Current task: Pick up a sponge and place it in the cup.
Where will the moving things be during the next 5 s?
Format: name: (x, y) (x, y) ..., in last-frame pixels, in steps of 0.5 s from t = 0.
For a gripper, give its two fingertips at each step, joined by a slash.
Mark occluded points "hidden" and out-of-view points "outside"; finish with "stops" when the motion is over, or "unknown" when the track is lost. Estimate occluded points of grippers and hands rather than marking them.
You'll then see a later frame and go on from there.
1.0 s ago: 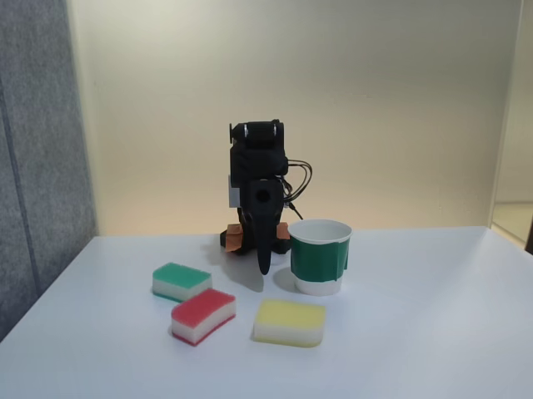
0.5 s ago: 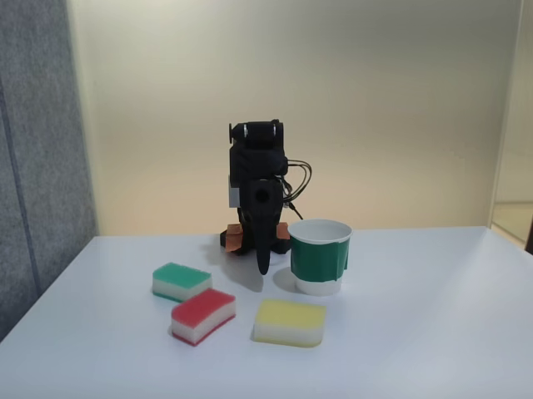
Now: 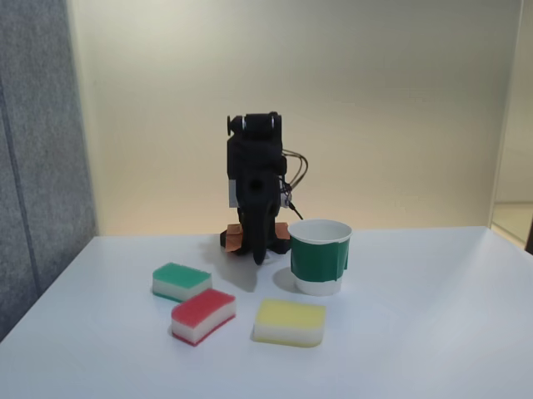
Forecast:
red and white sponge: (203, 316) (203, 316) (203, 316) (203, 316) (203, 316) (203, 316) (203, 316) (203, 316) (203, 316) (219, 315) (232, 277)
black robot gripper: (259, 263)/(259, 260) (254, 237)/(254, 234) (223, 222)/(224, 219) (203, 256)/(205, 252) (209, 289)/(208, 284) (220, 295)/(214, 291) (222, 295)/(190, 288) (225, 310)/(175, 296) (228, 315)/(175, 300) (234, 316)/(204, 302) (244, 281)/(225, 269)

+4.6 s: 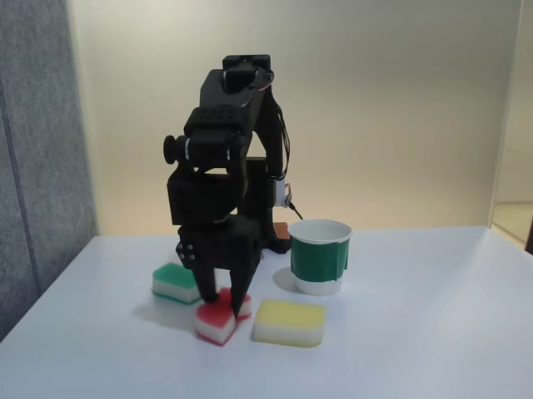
red and white sponge: (222, 315) (234, 268) (246, 221) (297, 211) (336, 208) (327, 227) (318, 246) (316, 250) stops
black robot gripper: (236, 316)/(211, 303) (246, 272)/(228, 260) (256, 228)/(246, 218) (307, 217)/(296, 209) (345, 207)/(333, 202) (331, 197)/(318, 200) (317, 188)/(304, 199) (272, 158)/(269, 162) (260, 185)/(259, 185) (258, 227)/(258, 225) (257, 257)/(257, 254)

